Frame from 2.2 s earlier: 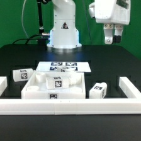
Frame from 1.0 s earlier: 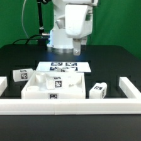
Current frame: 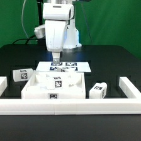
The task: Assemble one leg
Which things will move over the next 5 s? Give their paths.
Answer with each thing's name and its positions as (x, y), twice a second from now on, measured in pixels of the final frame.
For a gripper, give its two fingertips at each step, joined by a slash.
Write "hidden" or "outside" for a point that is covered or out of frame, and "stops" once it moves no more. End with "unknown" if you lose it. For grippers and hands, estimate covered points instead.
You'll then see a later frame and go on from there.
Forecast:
white square tabletop: (56, 85) (56, 85) (56, 85) (57, 85) (60, 85) (70, 87) (82, 88) (87, 89) stops
white table leg with tags: (60, 82) (60, 82) (60, 82) (60, 82) (63, 82) (72, 83) (84, 84) (89, 85) stops
white table leg with tags: (98, 91) (98, 91) (98, 91) (98, 91) (99, 91) (107, 92) (118, 92) (124, 93) stops
gripper: (56, 63)/(58, 58) (51, 71)/(52, 64) (50, 78)/(51, 70) (50, 77)/(51, 74) (50, 76)/(51, 75) (60, 77)/(60, 76) (74, 79)/(74, 78) (78, 78)/(78, 78) (70, 66)/(71, 61) (44, 55)/(48, 49) (41, 55)/(46, 50)

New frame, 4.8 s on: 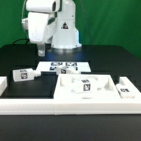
gripper: (42, 55)/(46, 50) (44, 55)/(54, 49) (43, 52)/(59, 49) (46, 53)/(67, 52) (47, 53)/(70, 53) (41, 54)/(62, 55) (33, 56)/(47, 58) (31, 56)/(38, 59) (16, 60)/(21, 64) (17, 60)/(22, 64) (14, 62)/(19, 67)

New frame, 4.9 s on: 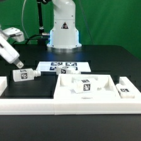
white table leg with tags: (26, 75) (26, 75) (26, 75) (26, 74) (28, 72) (36, 67) (50, 60) (63, 53) (76, 50) (89, 54) (98, 57)
gripper: (14, 62)/(20, 66) (17, 65)/(23, 70) (18, 69)/(25, 76) (17, 71)/(24, 77) (19, 73)/(22, 76) (41, 53)/(45, 56) (48, 54)/(53, 55) (60, 45)/(67, 45) (70, 47)/(79, 46) (84, 51)/(94, 50) (91, 54)/(102, 53)

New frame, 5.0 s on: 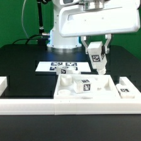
white table leg with tags: (98, 57) (101, 61) (104, 65) (106, 69) (110, 71) (112, 74) (112, 77) (112, 79) (113, 79) stops
gripper: (91, 54)/(102, 53) (100, 57)/(112, 57) (99, 60)/(111, 61) (99, 64)/(111, 65) (105, 67)/(116, 68) (105, 69)/(116, 70) (105, 71)/(117, 72) (105, 74)/(116, 75) (103, 75)/(118, 76) (96, 68)/(122, 69) (95, 67)/(121, 69)

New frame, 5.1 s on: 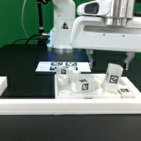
white square tabletop: (84, 88) (84, 88) (85, 88) (87, 89) (87, 89) stops
white table leg with tags: (85, 85) (85, 85) (86, 85) (87, 85) (88, 86) stops
gripper: (95, 67)/(121, 69) (99, 69)/(124, 71) (106, 70)/(117, 70) (106, 69)/(118, 71) (107, 70)/(116, 71) (107, 70)/(113, 72) (101, 69)/(121, 73) (101, 70)/(127, 72) (101, 70)/(127, 71) (105, 71)/(121, 71) (107, 71)/(119, 71)

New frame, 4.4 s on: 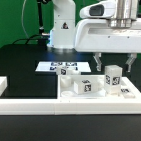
gripper: (103, 71)/(124, 71) (108, 71)/(119, 71) (110, 70)/(121, 72) (112, 70)/(119, 72) (109, 70)/(122, 73) (103, 70)/(127, 73) (100, 73)/(126, 74) (99, 74)/(124, 74) (106, 74)/(118, 74) (106, 74)/(118, 75) (109, 73)/(118, 75)

